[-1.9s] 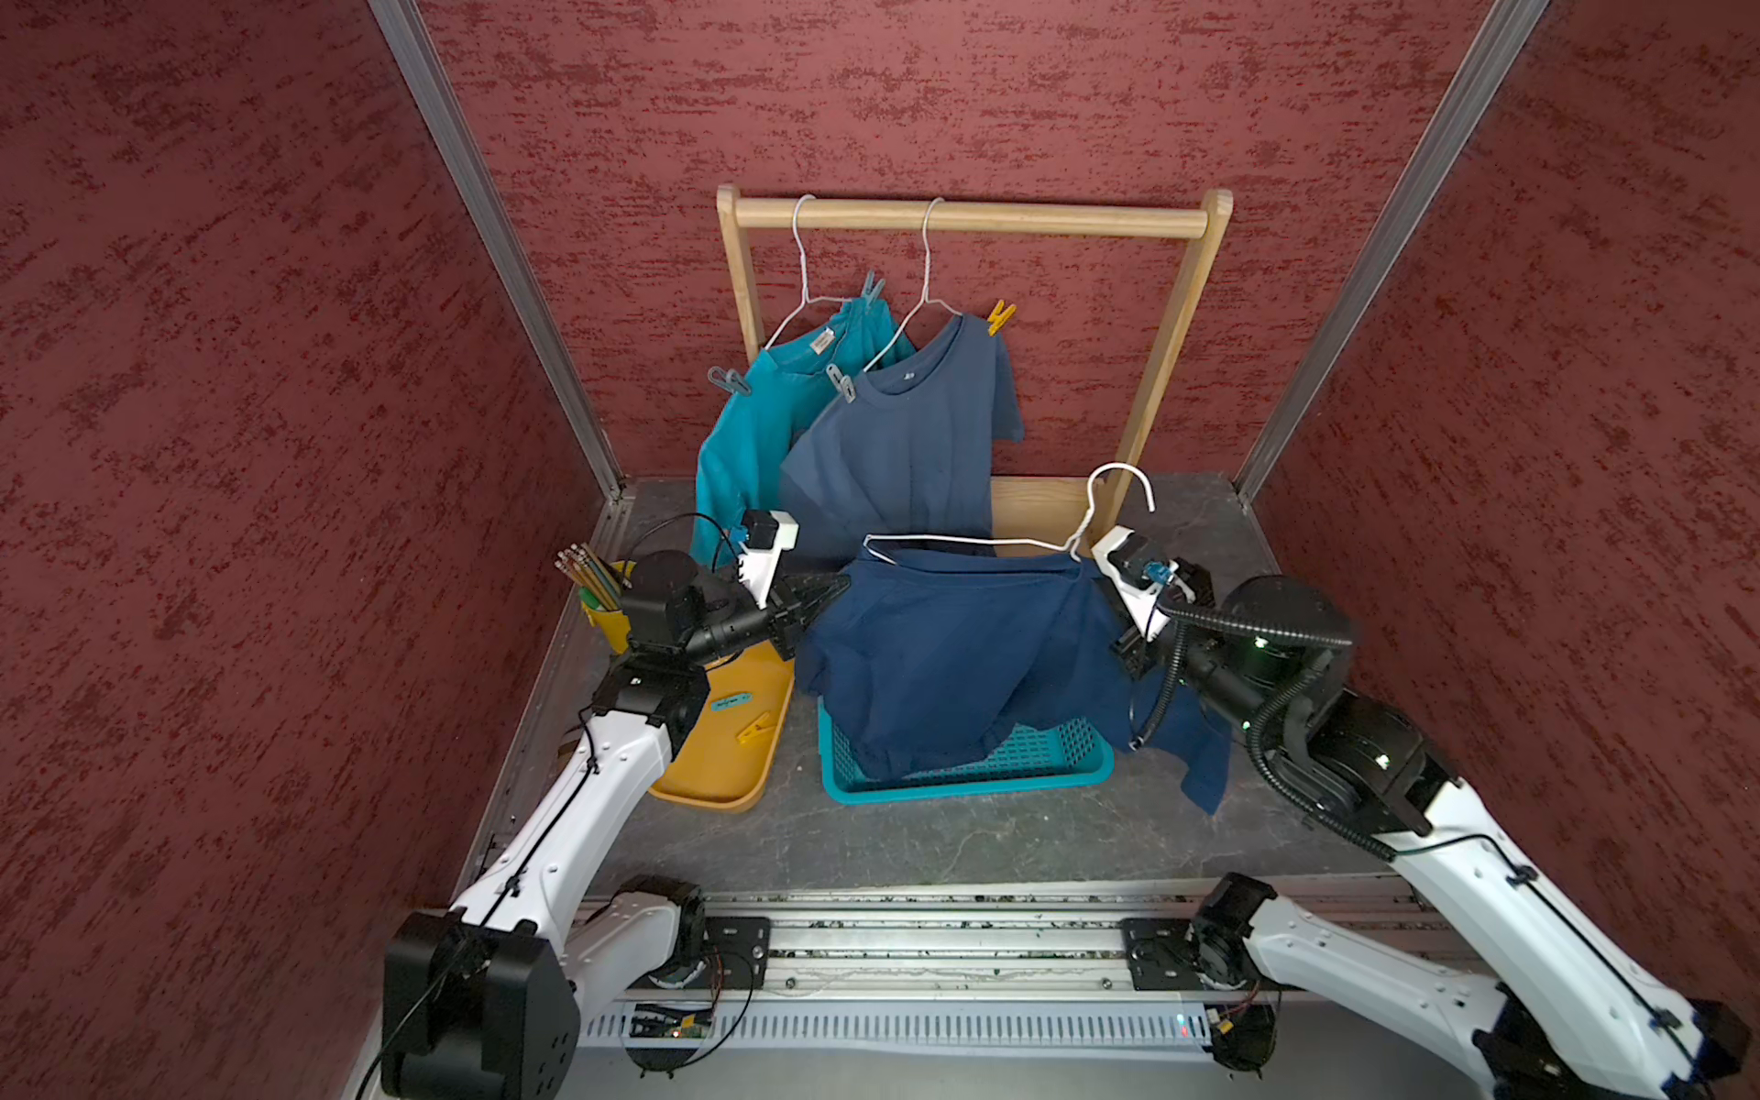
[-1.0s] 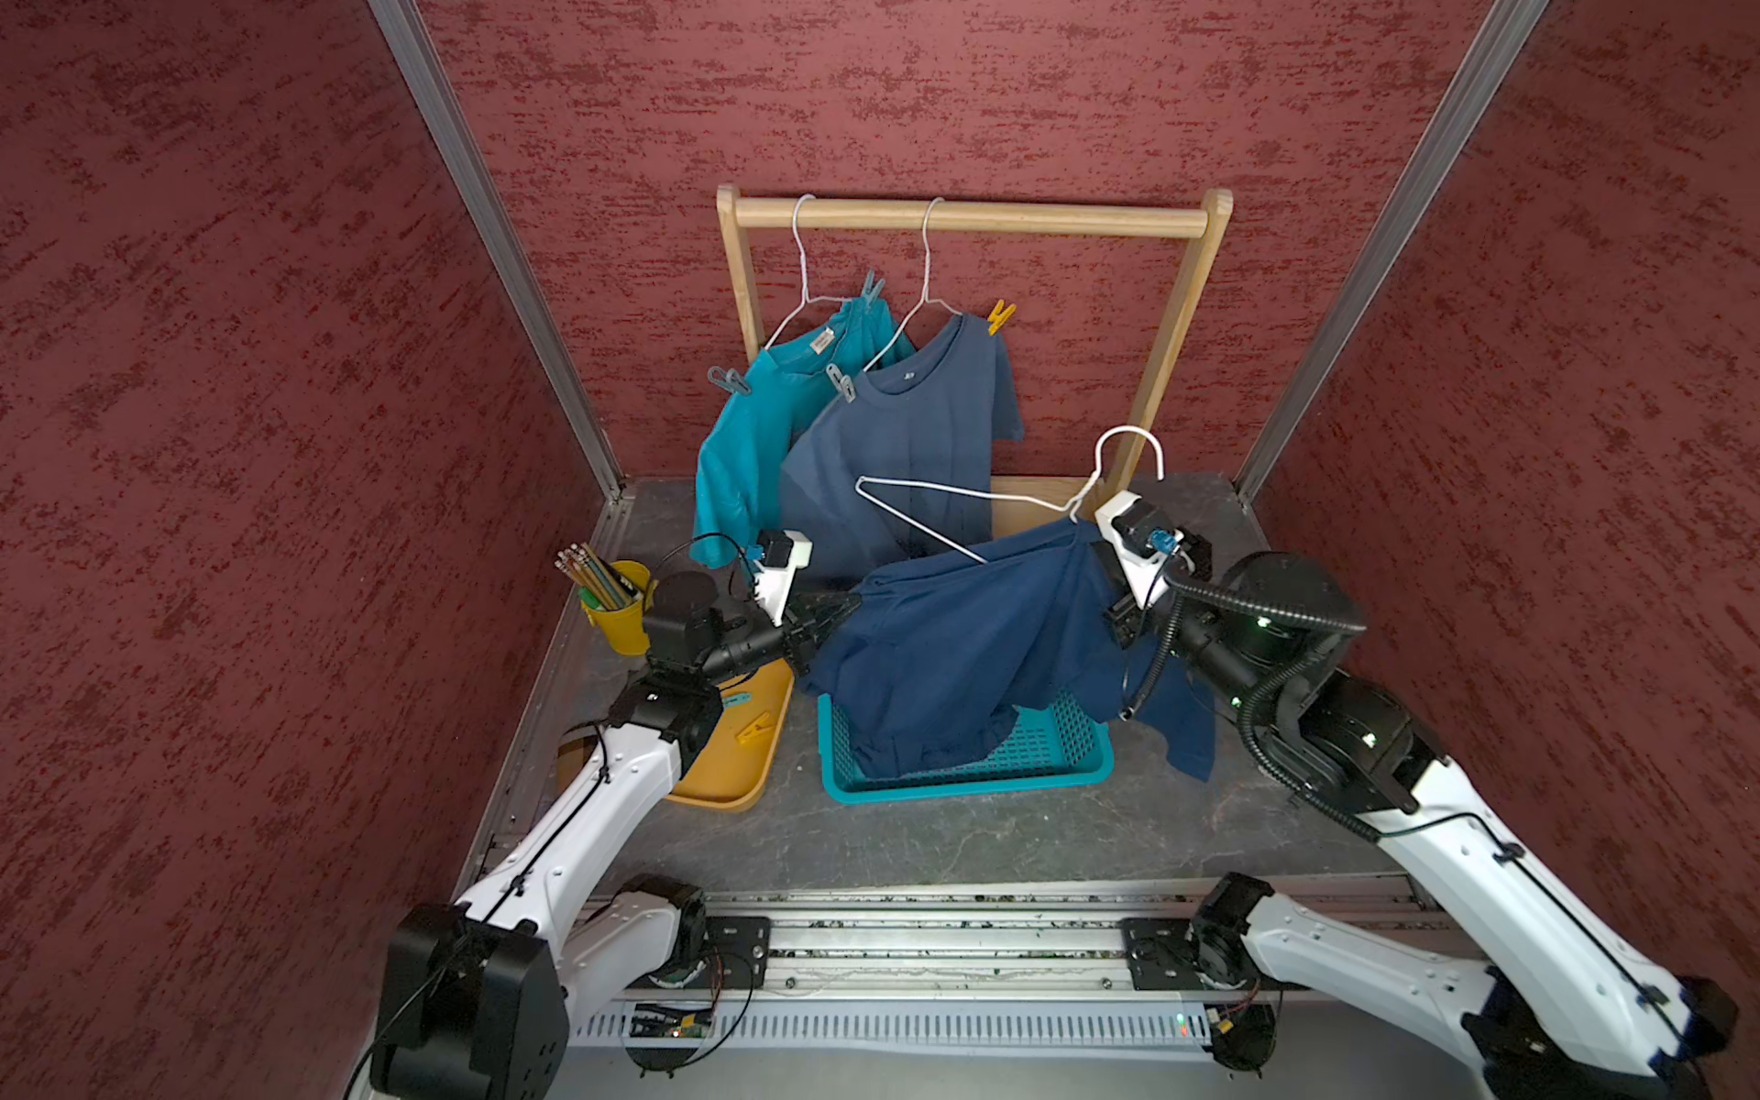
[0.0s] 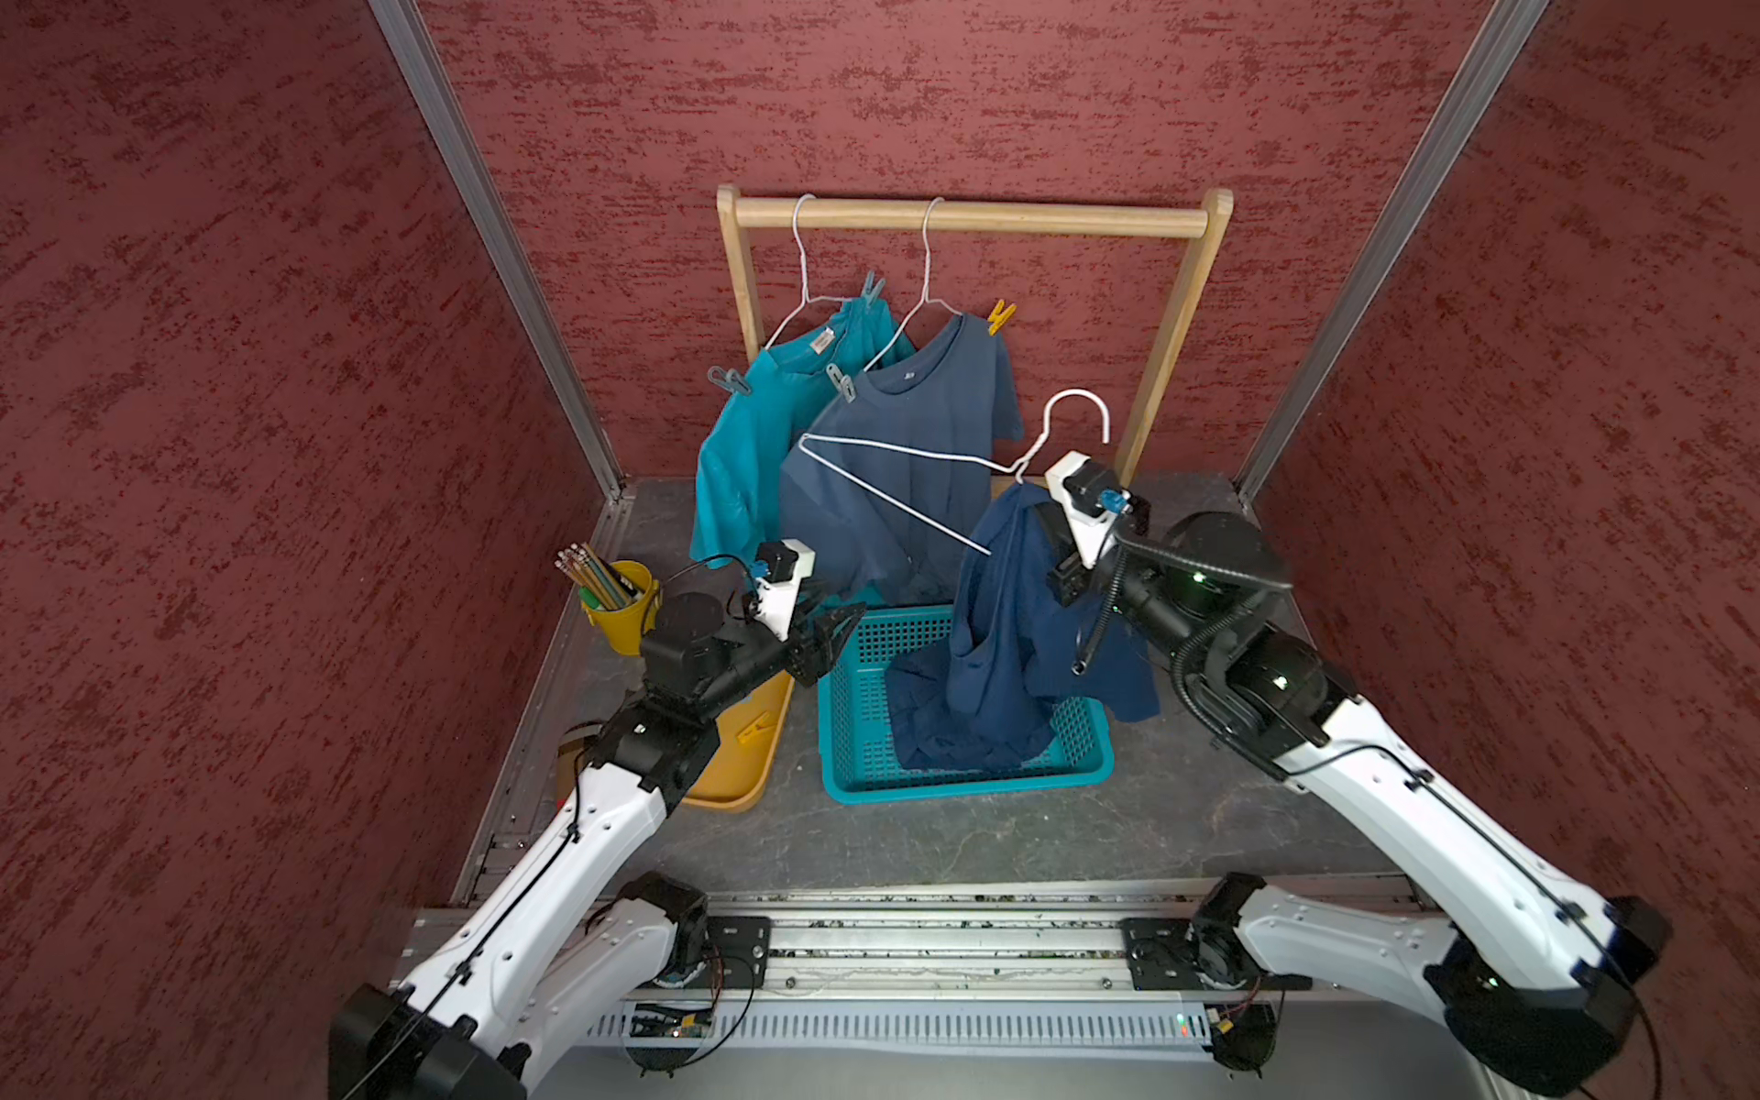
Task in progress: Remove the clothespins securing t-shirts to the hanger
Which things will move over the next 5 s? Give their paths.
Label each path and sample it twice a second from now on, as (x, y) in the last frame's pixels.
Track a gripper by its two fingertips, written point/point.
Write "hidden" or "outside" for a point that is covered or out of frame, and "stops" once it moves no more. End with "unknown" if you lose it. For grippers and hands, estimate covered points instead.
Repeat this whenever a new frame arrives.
navy t-shirt: (1012, 643) (978, 676) (965, 694) stops
white wire hanger: (982, 489) (911, 581) (897, 639) (897, 649) (891, 657) (860, 650) (819, 644) (840, 650) (875, 658) (901, 649) (902, 642)
robot's left gripper: (834, 584)/(864, 606) (745, 595)/(788, 616) (867, 589)/(893, 629) (903, 607)/(917, 638) (917, 623)/(917, 623) (881, 617)/(882, 617) (838, 616)/(838, 617) (777, 602)/(777, 603) (825, 592)/(826, 592) (924, 604)/(924, 604) (910, 585)/(910, 585)
robot's right gripper: (1024, 492)/(1027, 490) (929, 575)/(930, 573) (921, 644)/(922, 642) (923, 638)/(924, 636) (922, 639)/(922, 637) (922, 638)/(928, 625) (935, 631)/(949, 606) (955, 635)/(972, 606) (958, 616)/(978, 588) (924, 606)/(939, 575) (916, 610)/(924, 590)

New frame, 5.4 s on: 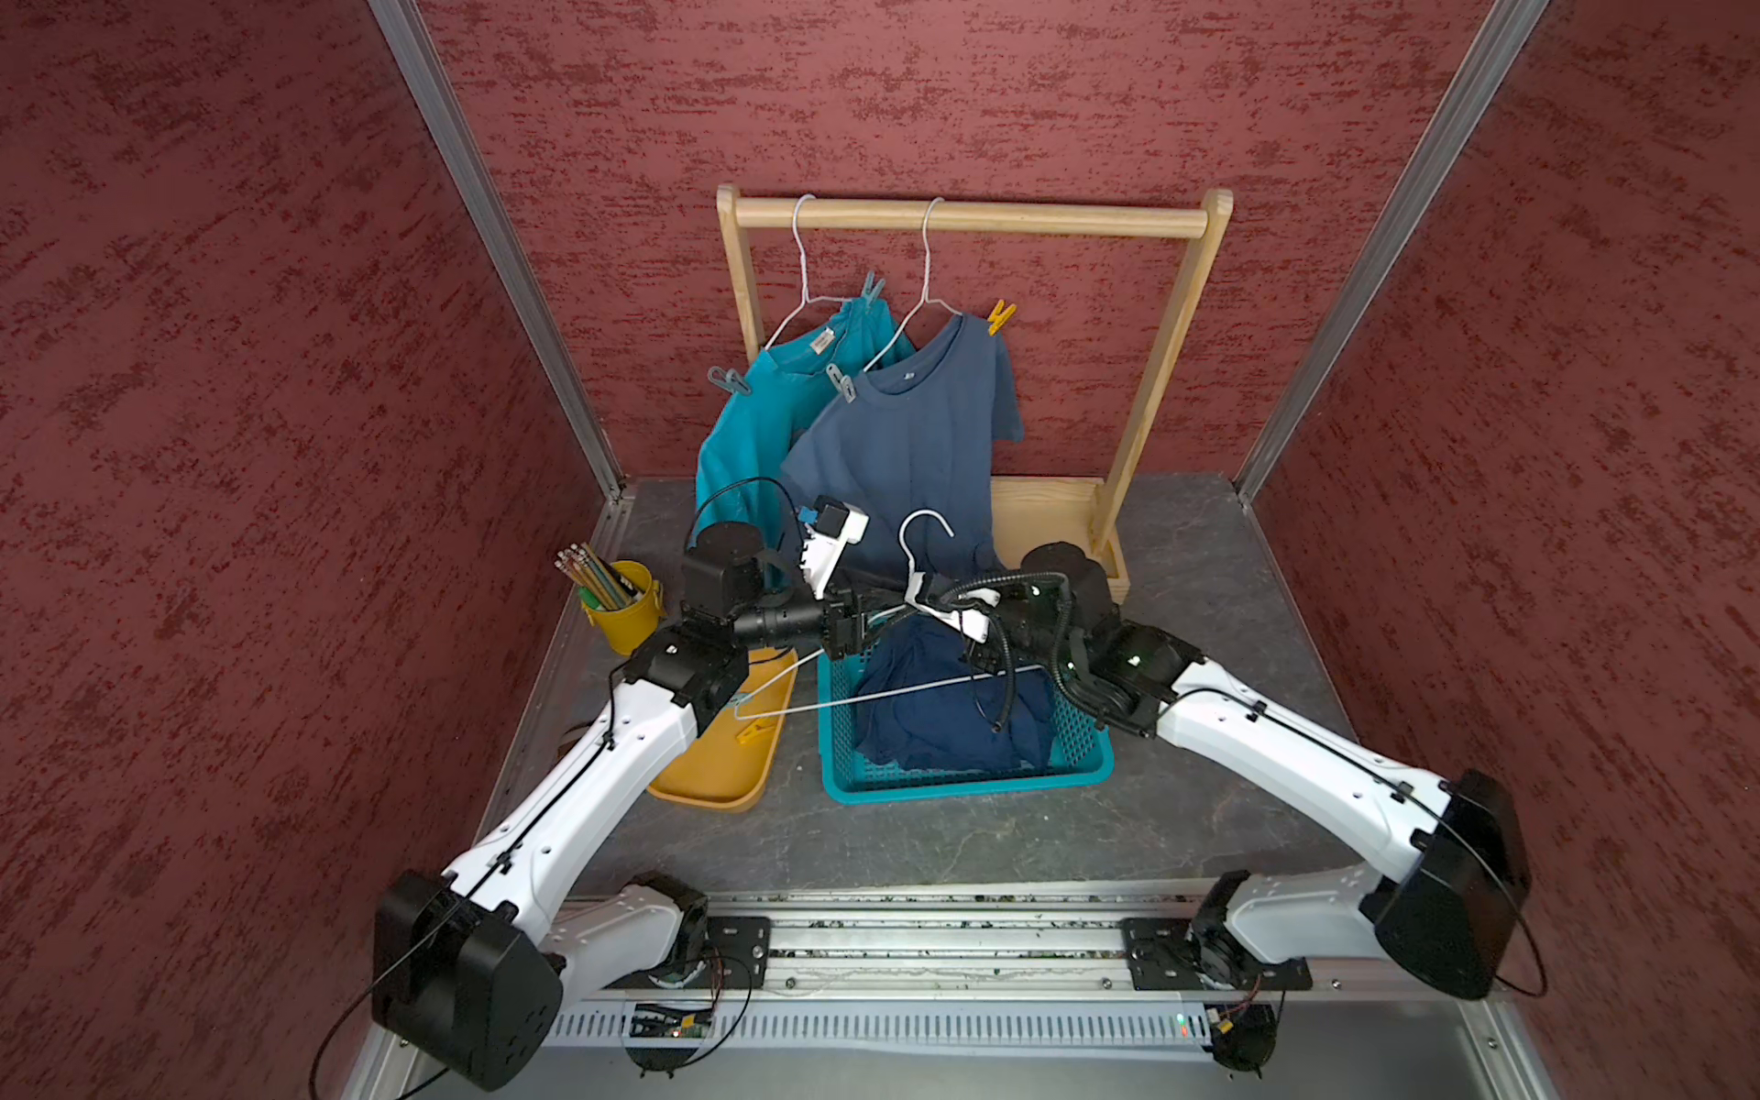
white wire hanger: (902, 638) (929, 663) (951, 646) (968, 630) (968, 627) (971, 630) (943, 561) (996, 466) (1048, 371) (1087, 316) (1103, 307)
robot's left gripper: (903, 587)/(916, 604) (818, 603)/(834, 637) (835, 664)/(843, 703) (847, 703)/(847, 703) (845, 673)/(851, 694) (851, 677)/(851, 677) (849, 621)/(849, 621) (894, 490)/(894, 490) (972, 402)/(972, 402) (1012, 389)/(1012, 389) (1049, 390)/(1056, 394)
robot's right gripper: (922, 605)/(923, 604) (958, 627)/(959, 626) (985, 609)/(985, 608) (996, 589)/(997, 588) (991, 591)/(991, 590) (986, 593)/(997, 570) (1000, 583)/(1027, 546) (1019, 583)/(1058, 557) (1006, 615)/(1044, 591) stops

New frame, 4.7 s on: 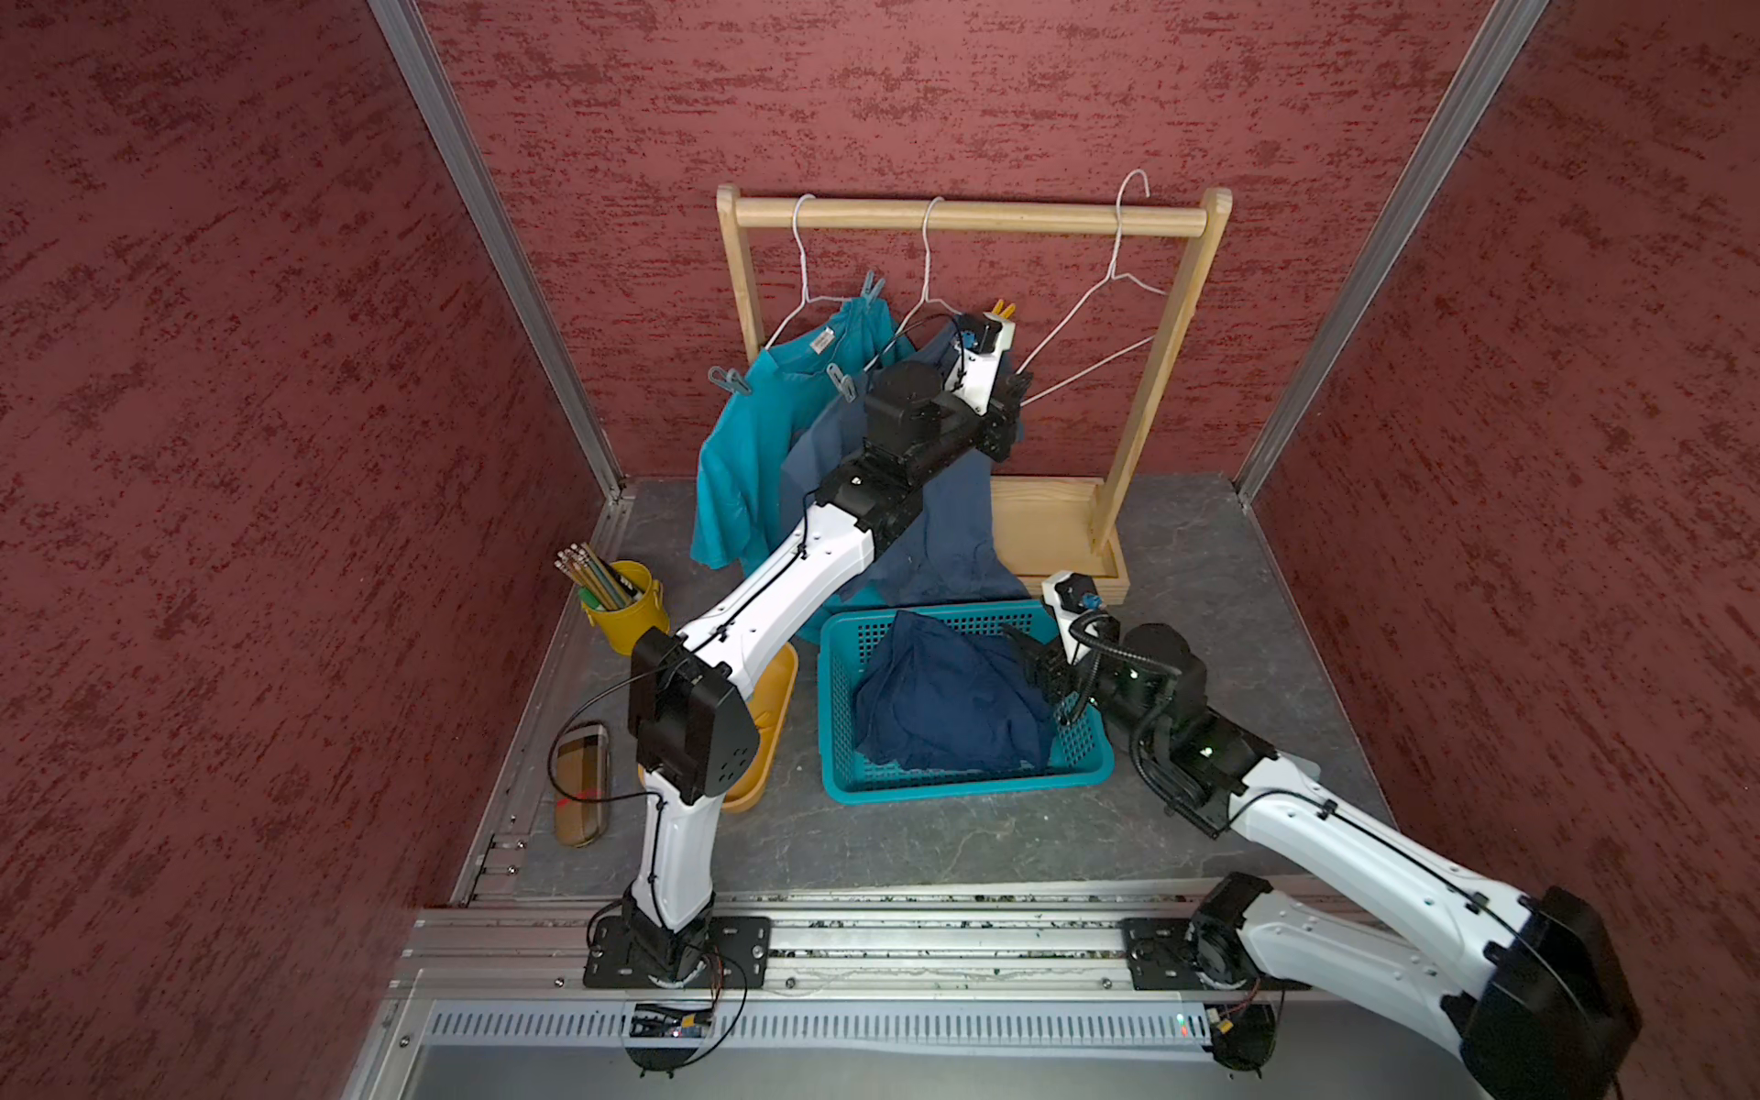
white wire hanger: (1100, 305) (1105, 308) (1127, 346) (1115, 346) stops
slate blue t-shirt: (905, 465) (905, 465) (905, 465) (905, 465) (905, 465) (913, 460) (924, 453) (925, 441) (894, 456) (895, 414) (888, 364)
white wire hanger: (919, 319) (919, 319) (919, 319) (919, 319) (919, 319) (929, 307) (941, 291) (914, 279) (893, 290) (887, 225) (870, 152)
grey clothespin: (839, 382) (839, 382) (839, 382) (839, 382) (839, 382) (846, 373) (853, 360) (826, 362) (794, 393) (750, 363) (696, 306)
yellow clothespin: (1001, 316) (1001, 316) (1001, 316) (1001, 316) (1001, 316) (1013, 304) (1027, 287) (1012, 267) (1007, 265) (1050, 165) (1075, 66)
robot's left gripper: (1030, 375)/(1030, 375) (1047, 387)/(1069, 402) (923, 381)/(958, 407) (763, 432)/(792, 443) (815, 420)/(833, 429) (864, 424)/(865, 424) (861, 393)/(861, 393) (834, 394)/(834, 394) (808, 433)/(809, 433) (766, 389)/(767, 389) (745, 355)/(745, 355)
robot's right gripper: (1004, 626)/(1041, 601) (1017, 617)/(1057, 595) (1017, 600)/(1057, 582) (948, 585)/(981, 571) (935, 586)/(970, 571) (947, 576)/(986, 558) (961, 565)/(1002, 548) (976, 559)/(1020, 540) (1010, 548)/(1057, 528) (1041, 545)/(1092, 527) (1057, 567)/(1111, 552)

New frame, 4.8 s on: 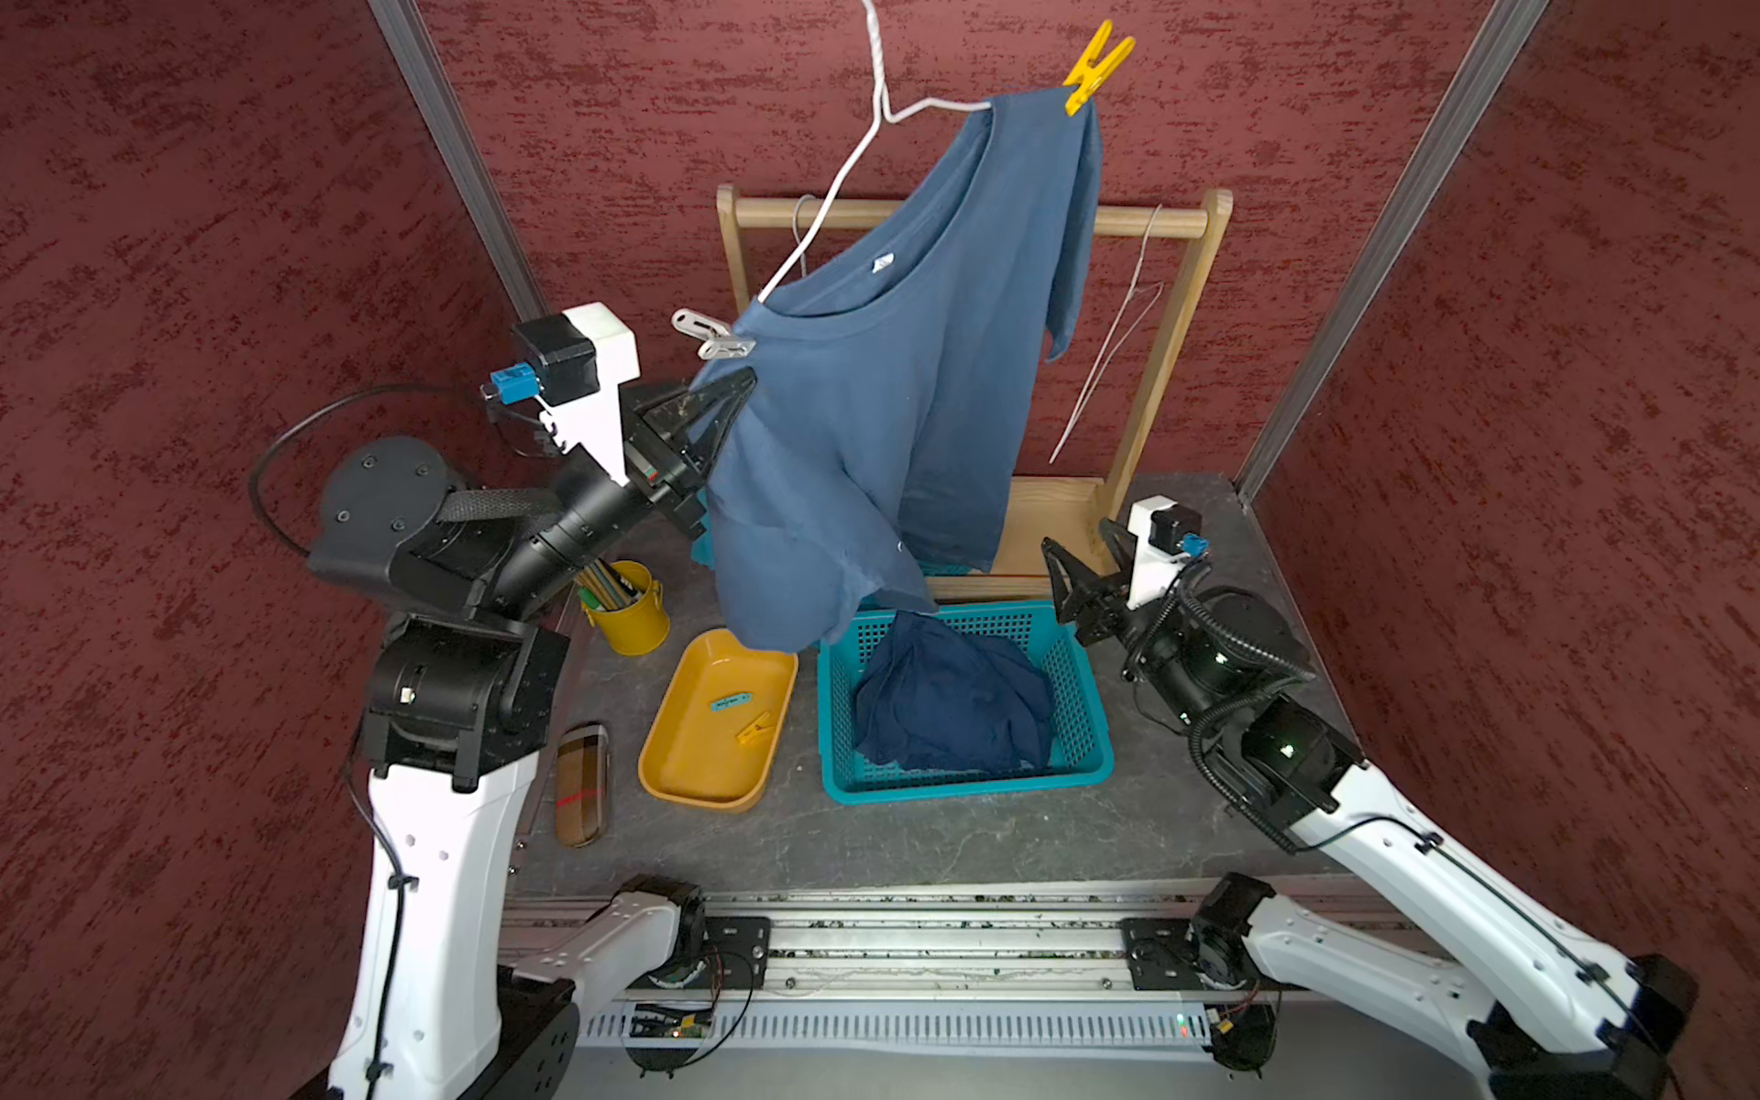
slate blue t-shirt: (891, 374) (885, 352) (857, 349) (916, 459) (965, 602) (965, 654) (969, 662) stops
white wire hanger: (885, 165) (853, 137) (845, 91) (894, 220) (982, 429) (1009, 511) (1009, 526) (1006, 544) (986, 559) stops
grey clothespin: (712, 335) (677, 272) (622, 249) (693, 338) (822, 481) (869, 544) (871, 552) (880, 546) (859, 569) (850, 597) (854, 604)
yellow clothespin: (1097, 66) (1051, 66) (1099, 14) (1139, 206) (1177, 459) hidden hidden hidden hidden hidden hidden
robot's left gripper: (750, 368)/(750, 368) (711, 320)/(711, 320) (670, 300)/(670, 300) (729, 388)/(729, 388) (837, 523)/(837, 523) (876, 581)/(876, 581) (872, 585)/(877, 604) (820, 571)/(834, 621) (839, 557)/(849, 608) stops
robot's right gripper: (1046, 542)/(1100, 525) (1068, 569)/(1123, 557) (1094, 560)/(1152, 549) (1108, 557)/(1168, 545) (1111, 455)/(1175, 425) (986, 471)/(1038, 445) (997, 474)/(1001, 471) (989, 498)/(992, 496) (952, 531)/(954, 528) (935, 524)/(936, 521) (941, 527)/(941, 524)

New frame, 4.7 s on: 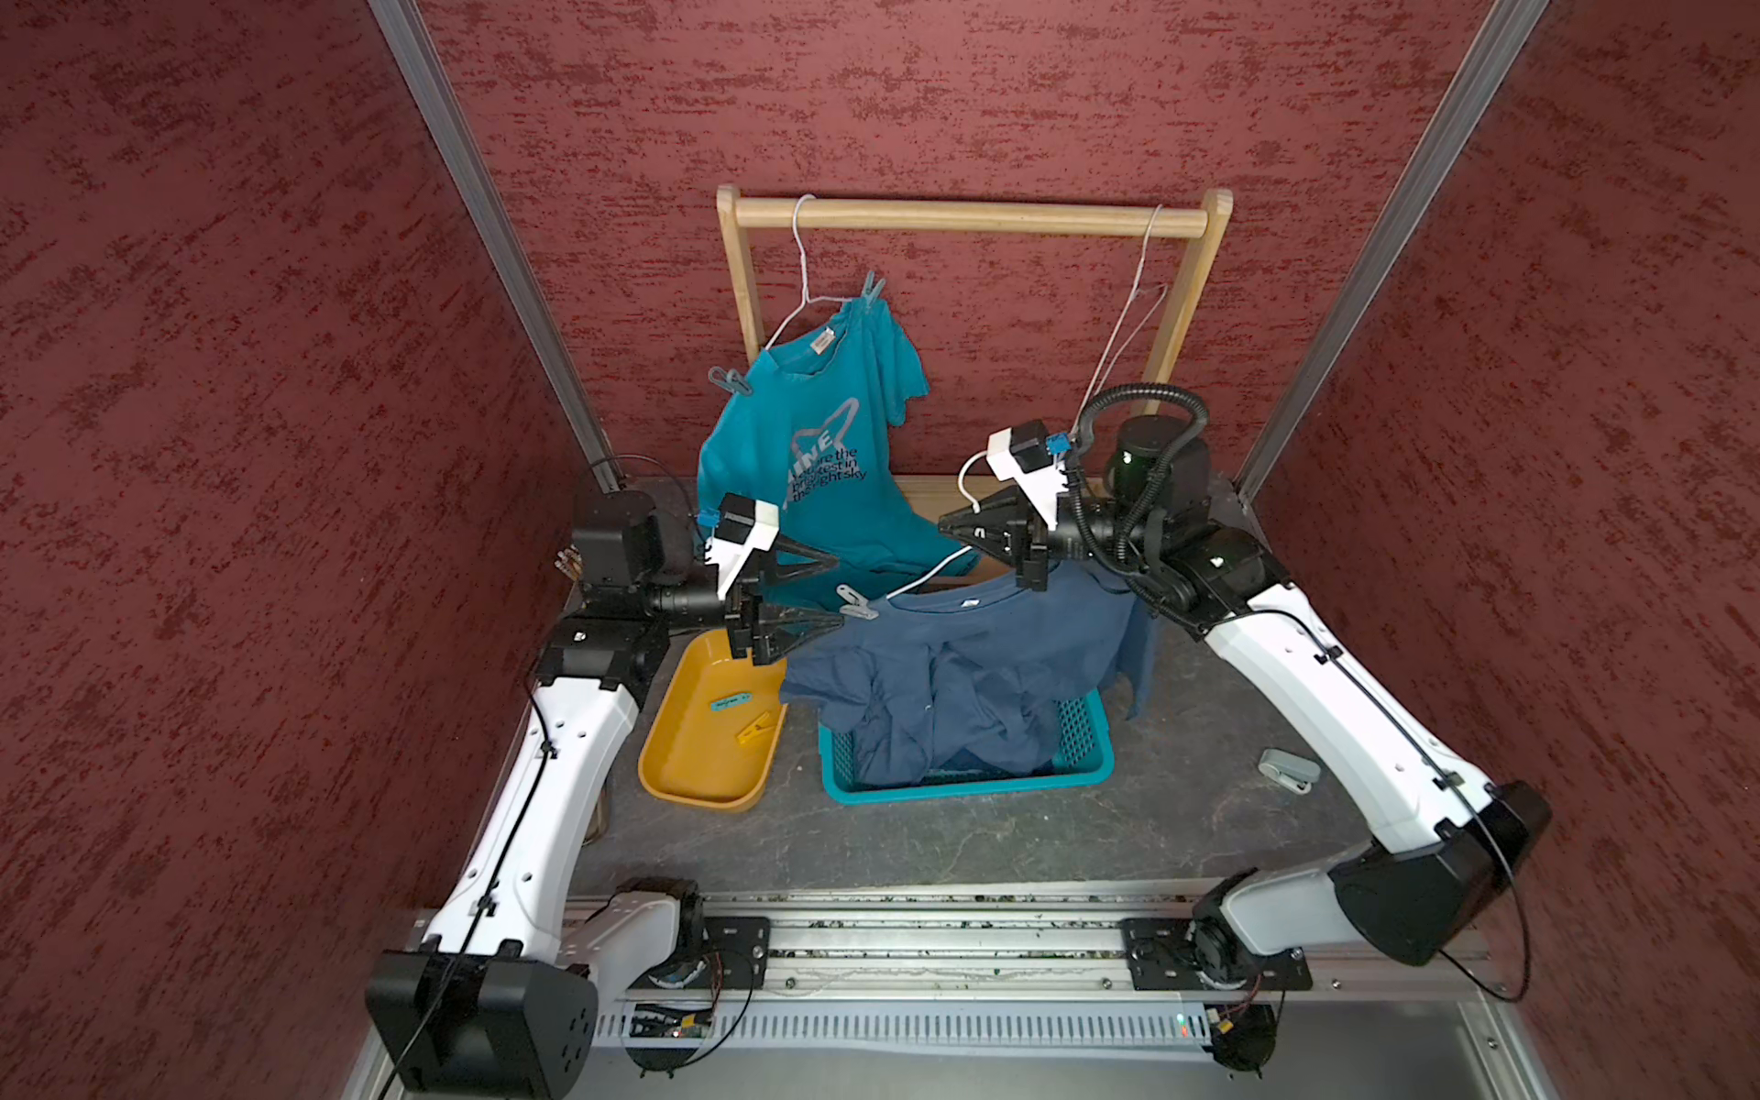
white wire hanger: (979, 550) (980, 555) (981, 561) (982, 566) (982, 575) (982, 577) (985, 578) (985, 580) (957, 605) stops
grey clothespin: (855, 602) (853, 605) (851, 609) (840, 609) (788, 618) (725, 692) (723, 731) hidden hidden hidden hidden
robot's left gripper: (836, 562)/(840, 618) (853, 581)/(859, 629) (854, 599)/(857, 622) (852, 608)/(854, 619) (784, 603)/(792, 609) (714, 675)/(723, 669) (698, 681)/(726, 660) (833, 611)/(869, 637) (930, 626)/(958, 671) (892, 597)/(919, 631) (932, 629)/(932, 630)
robot's right gripper: (941, 526)/(941, 523) (942, 532)/(942, 529) (944, 528)/(944, 525) (947, 537)/(947, 534) (959, 544)/(960, 541) (962, 543)/(963, 541) (967, 541)/(969, 539) (957, 547)/(958, 545) (927, 576)/(929, 574) (931, 588)/(932, 585) (930, 590)/(931, 588)

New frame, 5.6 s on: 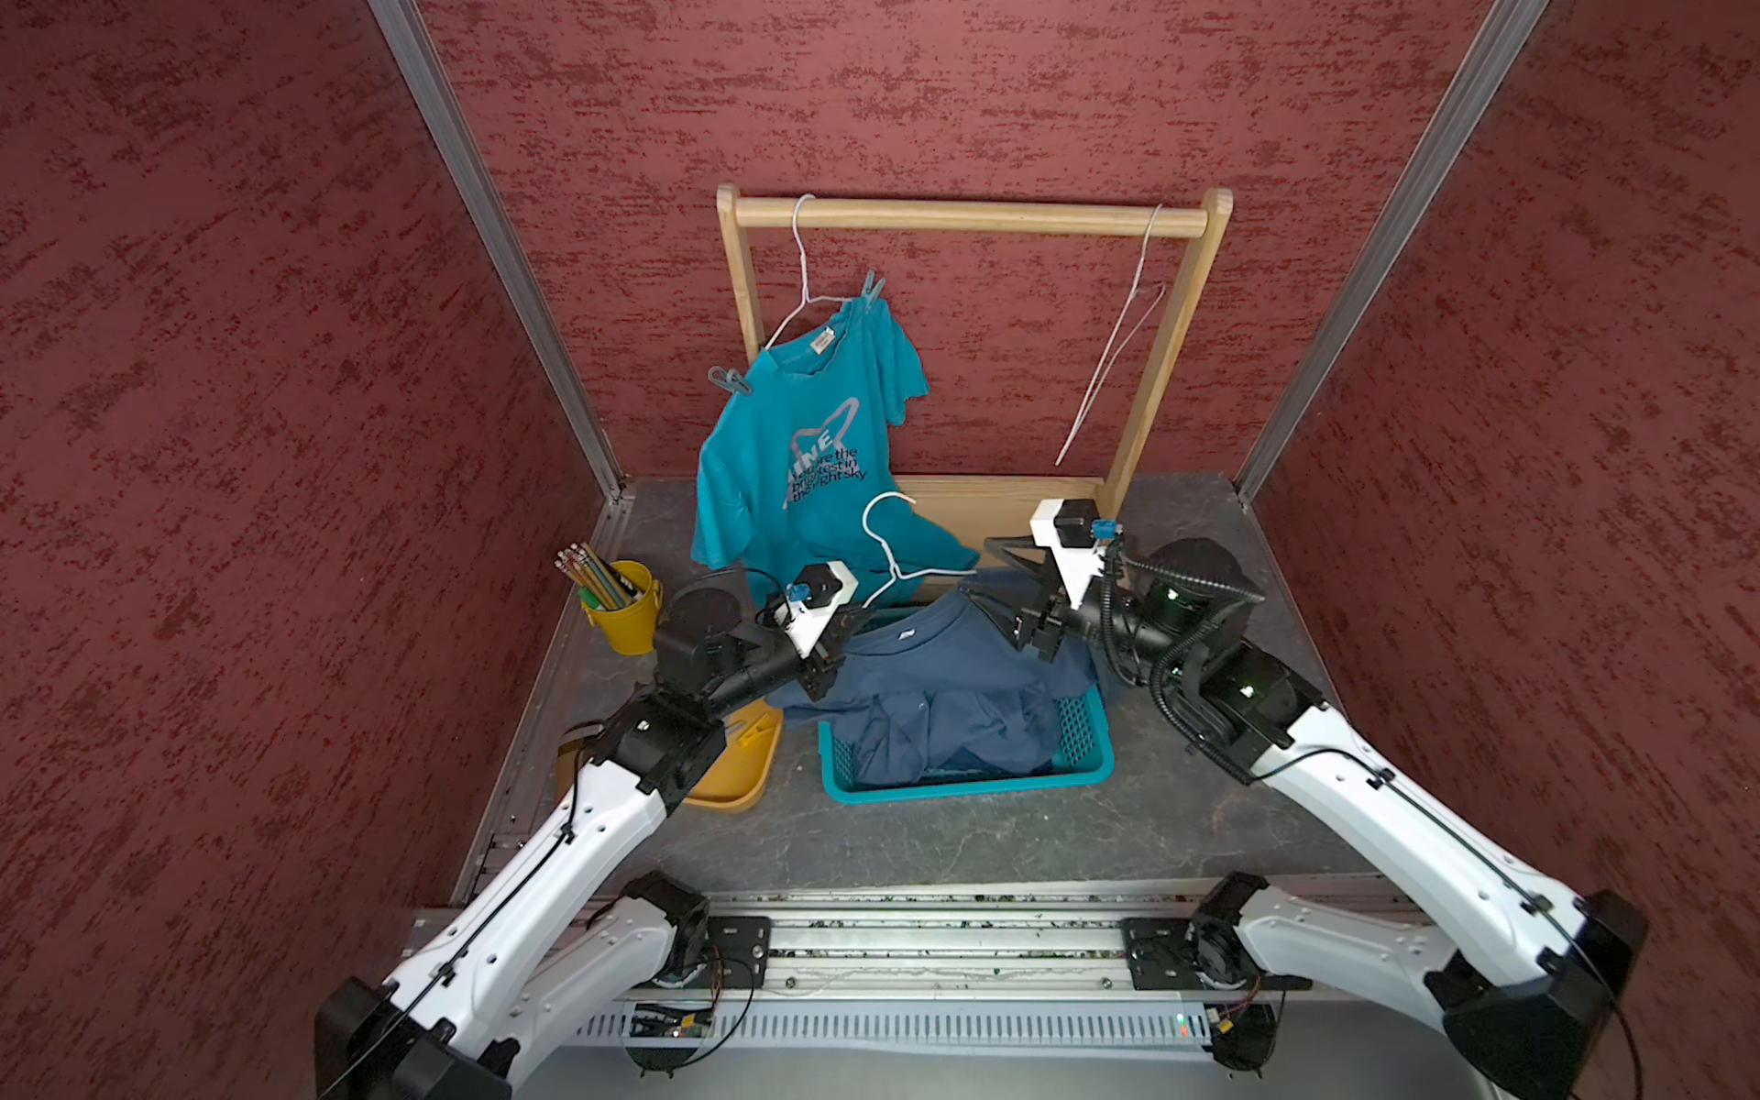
yellow clothespin: hidden (1051, 550) (1060, 561) (1070, 572) (1079, 581) (1086, 591) (1089, 602) (1091, 603) (1093, 601) (1088, 590) (1081, 577)
robot's left gripper: (871, 608)/(872, 608) (836, 600)/(836, 600) (838, 621)/(838, 622) (845, 628)/(845, 628) (851, 634)/(851, 634) (859, 644)/(859, 644) (860, 647)/(860, 647) (861, 649)/(861, 649) (864, 648)/(864, 648) (859, 625)/(859, 625) (847, 623)/(847, 623)
robot's right gripper: (961, 584)/(987, 544) (1036, 593)/(1064, 548) (1077, 616)/(1095, 563) (1091, 603)/(1108, 558) (1089, 608)/(1095, 566) (1092, 612)/(1093, 566) (1090, 599)/(1090, 582) (1090, 592)/(1090, 584) (1101, 567)/(1101, 565) (1107, 585)/(1121, 553) (1094, 600)/(1096, 550)

